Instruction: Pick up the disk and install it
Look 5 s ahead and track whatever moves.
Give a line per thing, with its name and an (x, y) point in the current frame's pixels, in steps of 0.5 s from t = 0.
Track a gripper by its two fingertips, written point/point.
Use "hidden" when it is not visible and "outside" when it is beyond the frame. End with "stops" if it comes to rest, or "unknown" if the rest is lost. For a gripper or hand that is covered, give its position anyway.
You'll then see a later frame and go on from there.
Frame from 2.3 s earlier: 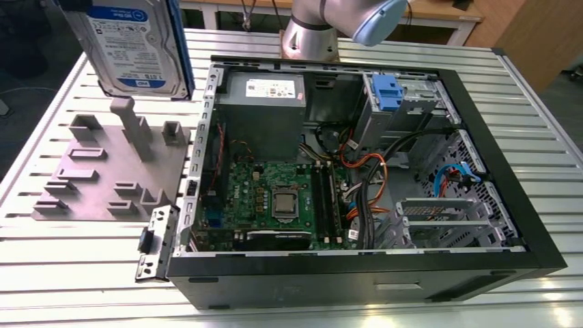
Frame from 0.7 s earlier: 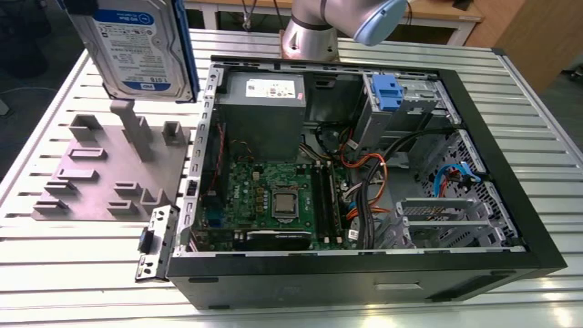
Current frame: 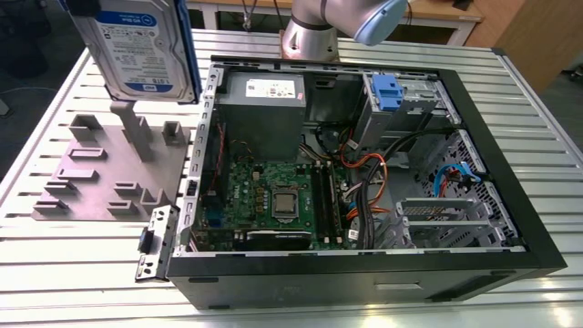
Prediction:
hard disk in blue caddy: (137, 44) (137, 44) (138, 45) (138, 45) (139, 46) (139, 46) (141, 47) (145, 48) (150, 48) (156, 53) (159, 55)
gripper: (103, 4)/(93, 18) (103, 6)/(93, 20) (103, 6)/(93, 20) (103, 6)/(93, 20) (104, 6)/(94, 20) (104, 6)/(94, 20) (105, 8)/(96, 22) (111, 8)/(101, 22) (115, 9)/(106, 23) (117, 10)/(108, 24) (124, 17)/(115, 32)

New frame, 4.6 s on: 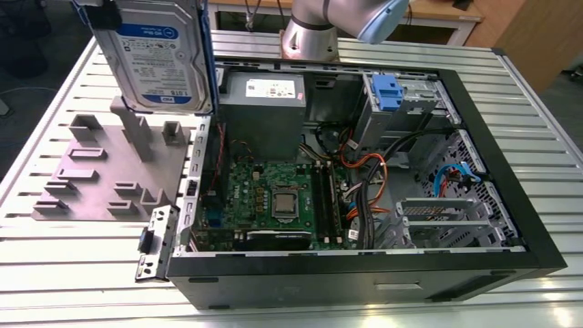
hard disk in blue caddy: (158, 55) (159, 55) (161, 56) (162, 57) (163, 58) (165, 59) (167, 60) (169, 61) (172, 61) stops
gripper: (123, 16)/(114, 31) (124, 17)/(115, 32) (125, 18)/(116, 33) (126, 20)/(117, 35) (127, 21)/(118, 36) (129, 22)/(120, 37) (130, 23)/(121, 39) (135, 24)/(127, 40) stops

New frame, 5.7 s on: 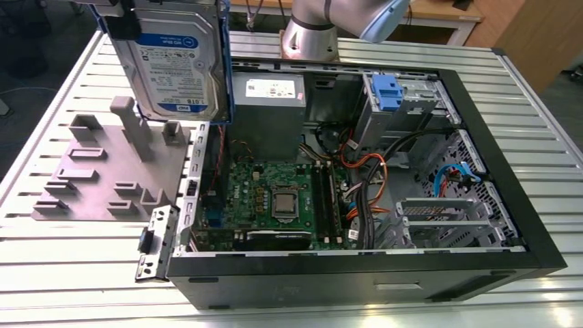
hard disk in blue caddy: (178, 61) (179, 61) (181, 61) (182, 61) (184, 61) (187, 61) (190, 61) (192, 61) (193, 62) stops
gripper: (141, 24)/(133, 40) (141, 24)/(133, 40) (143, 24)/(135, 40) (146, 25)/(138, 40) (147, 25)/(139, 40) (151, 25)/(144, 40) (155, 25)/(147, 41) (155, 25)/(148, 41) (158, 25)/(151, 41) stops

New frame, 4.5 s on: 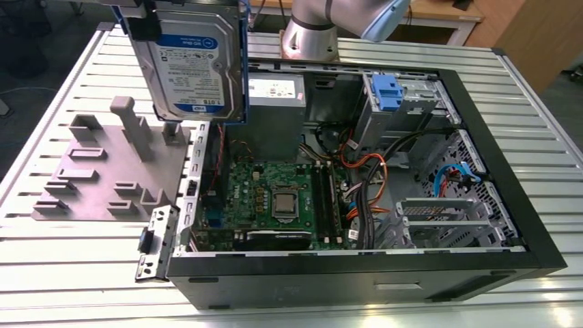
hard disk in blue caddy: (195, 62) (197, 62) (199, 62) (201, 62) (203, 62) (204, 62) (206, 62) (208, 62) (212, 62) (215, 62) (219, 62)
gripper: (160, 25)/(153, 41) (161, 25)/(155, 41) (164, 26)/(158, 41) (165, 26)/(158, 41) (169, 26)/(163, 41) (169, 26)/(163, 41) (170, 26)/(164, 41) (174, 26)/(168, 41) (178, 26)/(172, 42) (181, 26)/(175, 42) (185, 27)/(180, 42)

